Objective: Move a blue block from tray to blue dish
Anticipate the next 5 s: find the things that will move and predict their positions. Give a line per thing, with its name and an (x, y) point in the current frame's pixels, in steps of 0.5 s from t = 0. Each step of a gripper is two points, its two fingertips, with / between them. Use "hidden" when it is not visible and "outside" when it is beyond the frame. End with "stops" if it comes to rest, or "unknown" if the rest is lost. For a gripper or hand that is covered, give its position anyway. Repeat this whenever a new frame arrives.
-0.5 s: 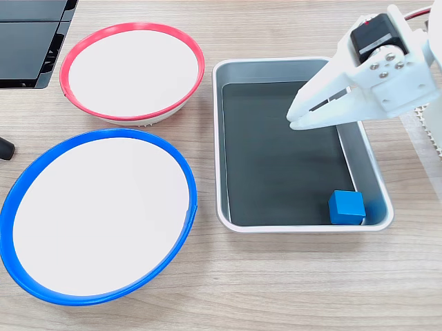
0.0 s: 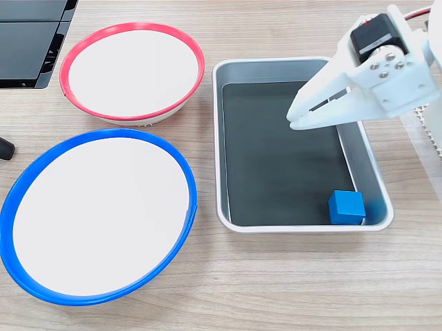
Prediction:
blue block: (347, 208) (347, 208) (347, 208) (347, 208) (347, 208) (340, 206) (333, 211) (287, 220) (180, 233) (112, 239) (95, 232)
white robot gripper: (289, 119)/(291, 127) (290, 125)/(307, 137) (291, 131)/(323, 147) (292, 138)/(338, 157) (316, 182)/(367, 189) (310, 198)/(360, 202) (310, 203)/(352, 210) (275, 211)/(303, 225) (183, 224)/(186, 253) (122, 229)/(113, 268) (106, 222)/(91, 263)

